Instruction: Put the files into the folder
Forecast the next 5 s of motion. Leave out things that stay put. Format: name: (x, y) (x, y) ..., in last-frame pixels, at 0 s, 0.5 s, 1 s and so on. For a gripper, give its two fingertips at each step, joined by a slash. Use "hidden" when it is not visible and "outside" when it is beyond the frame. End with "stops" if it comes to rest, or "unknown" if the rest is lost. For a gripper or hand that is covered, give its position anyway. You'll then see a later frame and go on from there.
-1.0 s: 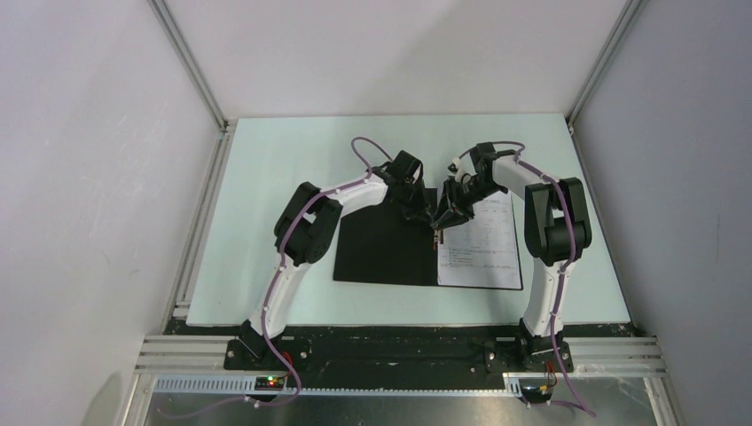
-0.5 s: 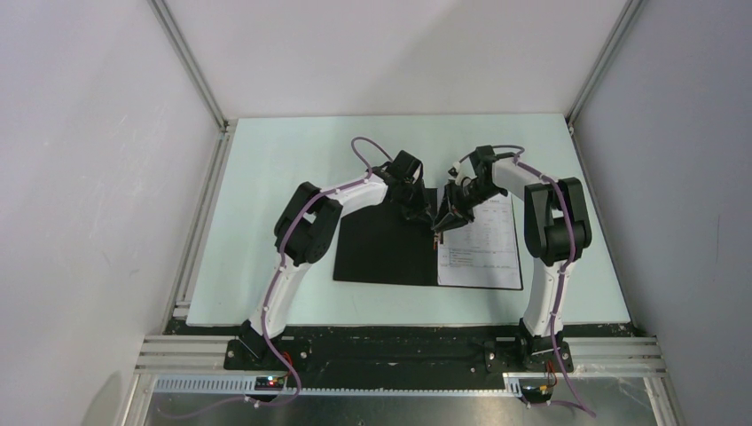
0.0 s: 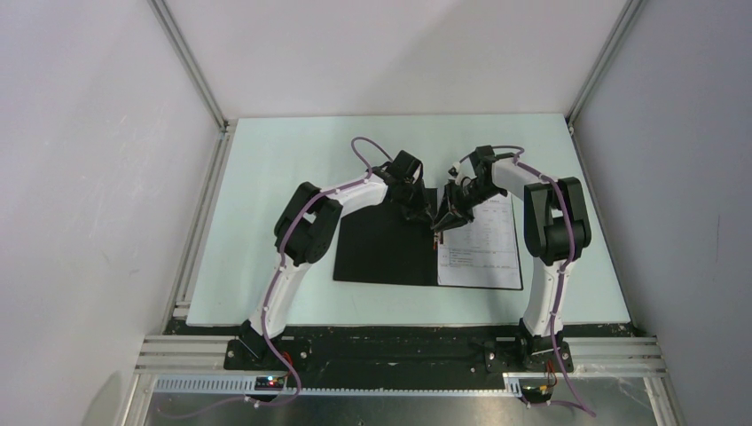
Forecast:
robot's right gripper: (432, 227)/(436, 230) (434, 232)/(437, 234) (435, 236)/(438, 238) (430, 225)/(437, 231) (432, 226)/(436, 229) (433, 227)/(436, 230) (434, 234)/(436, 235) (436, 242)/(438, 243) stops

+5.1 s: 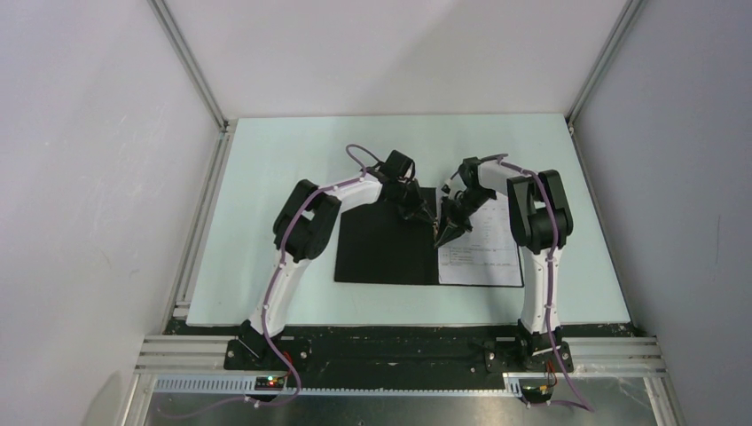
red folder with black lining: (429, 235) (425, 231) (427, 230) (432, 227) (431, 225) (431, 225) (432, 223) (444, 217) (471, 207) (477, 204) (478, 212)
white printed paper sheets: (478, 237) (474, 233) (476, 228) (479, 219) (477, 214) (477, 214) (477, 214) (478, 214) (481, 213) (481, 213) hidden
robot's left gripper: (434, 221)/(434, 221) (431, 217)/(431, 217) (431, 216)/(431, 216) (416, 206)/(433, 198) (344, 209)/(362, 197) (339, 241)/(356, 229) (355, 249)/(368, 234) (362, 193)/(378, 183) (434, 160)/(451, 162) (478, 178)/(499, 183) (413, 147)/(440, 149)
robot's right gripper: (436, 248)/(436, 248) (428, 239)/(432, 241) (425, 232)/(435, 240) (429, 225)/(443, 233) (430, 219)/(446, 222) (440, 217)/(455, 219) (439, 220)/(453, 225) (440, 191)/(455, 197) (521, 176)/(539, 186) (551, 181)/(566, 197) (510, 155)/(534, 167)

